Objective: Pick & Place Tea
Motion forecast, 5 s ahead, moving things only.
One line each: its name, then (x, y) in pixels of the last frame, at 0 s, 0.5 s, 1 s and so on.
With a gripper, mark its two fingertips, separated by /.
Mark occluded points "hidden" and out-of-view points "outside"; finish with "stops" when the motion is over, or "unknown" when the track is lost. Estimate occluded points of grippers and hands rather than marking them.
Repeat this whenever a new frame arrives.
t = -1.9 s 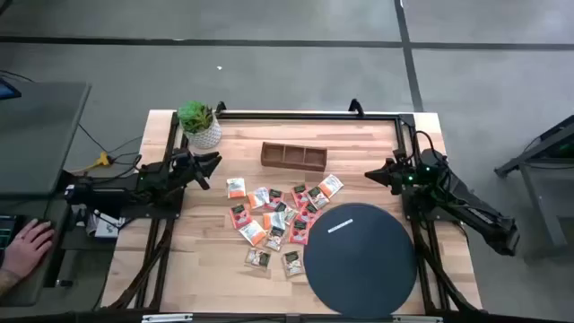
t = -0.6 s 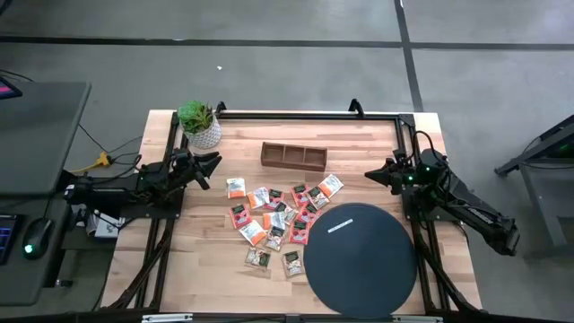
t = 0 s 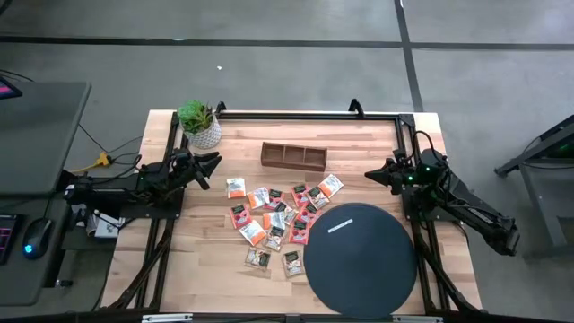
robot's right gripper: (363, 175)/(363, 175) (363, 175)/(363, 175) (363, 175)/(363, 175) (363, 175)/(363, 175) (363, 175)/(363, 175) (363, 173)/(363, 172) (363, 171)/(363, 170) (362, 161)/(362, 160) (356, 158)/(356, 158) (338, 170)/(338, 170) (335, 179)/(338, 177)

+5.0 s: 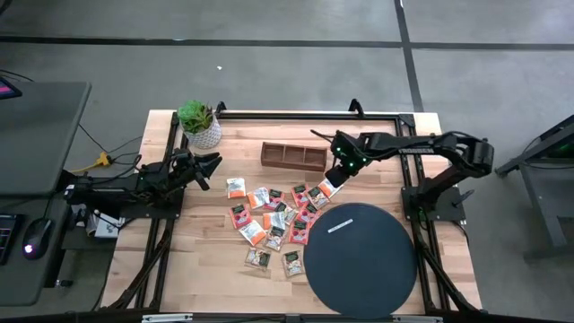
robot's right gripper: (335, 179)/(338, 177) (333, 179)/(341, 170) (333, 184)/(343, 175) (332, 188)/(341, 180) (335, 186)/(339, 183) (340, 181)/(341, 180) (344, 160)/(344, 160) (331, 139)/(331, 139) (320, 142)/(320, 142) (319, 148)/(319, 148) (318, 153)/(319, 148)

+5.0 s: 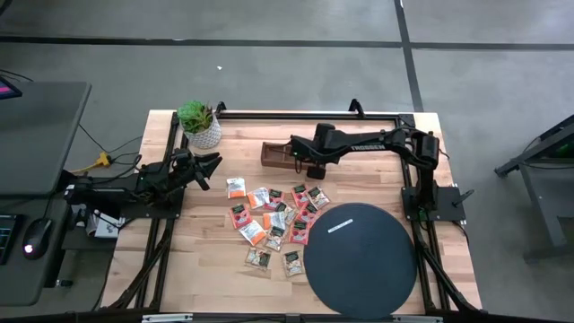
robot's right gripper: (318, 153)/(319, 148) (315, 159)/(316, 151) (301, 192)/(301, 183) (291, 214)/(293, 207) (280, 221)/(287, 218) (278, 222)/(287, 220) (272, 227)/(280, 224) (278, 224)/(278, 224) (276, 219)/(276, 219) (284, 198)/(284, 198) (308, 160)/(308, 160)

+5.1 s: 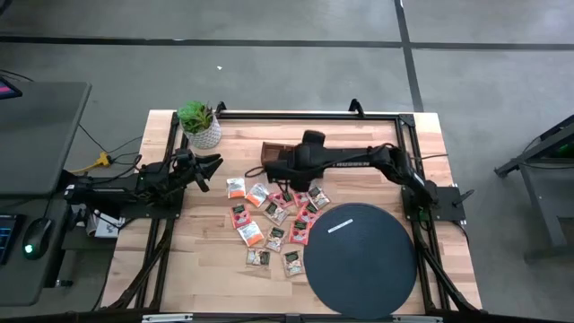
robot's right gripper: (309, 154)/(309, 154) (322, 145)/(322, 145) (320, 148)/(320, 148) (319, 157)/(319, 155) (319, 160)/(319, 150) (307, 168)/(308, 156) (286, 194)/(284, 182) (270, 208)/(267, 196) (264, 194)/(268, 184) stops

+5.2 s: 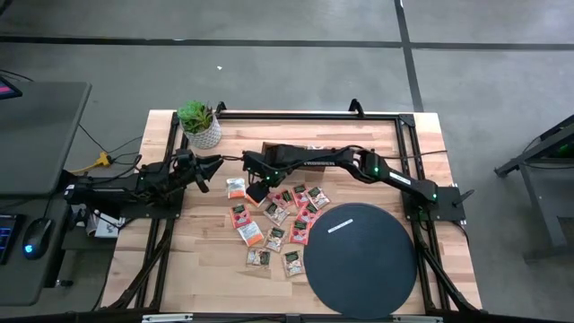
robot's right gripper: (262, 193)/(270, 186) (262, 193)/(268, 188) (265, 191)/(265, 191) (276, 174)/(276, 174) (304, 146)/(304, 146) (318, 145)/(318, 145) (321, 149)/(321, 149) (319, 152)/(319, 152) (317, 156)/(319, 150) (317, 158)/(319, 148) (316, 191)/(312, 181)

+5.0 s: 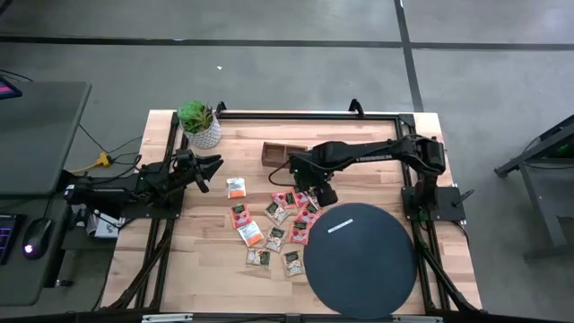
beige and black tea packet: (317, 197) (317, 197) (316, 197) (315, 197) (315, 196) (315, 196) (315, 196) (314, 195) (313, 194) (312, 191) (309, 187)
robot's right gripper: (316, 190)/(313, 181) (316, 196)/(312, 187) (315, 197)/(312, 189) (313, 193)/(312, 190) (312, 191)/(312, 190) (313, 191)/(311, 185) (315, 189)/(310, 180) (315, 193)/(309, 185) (312, 195)/(309, 191) (310, 191)/(309, 191) (302, 176)/(302, 176)

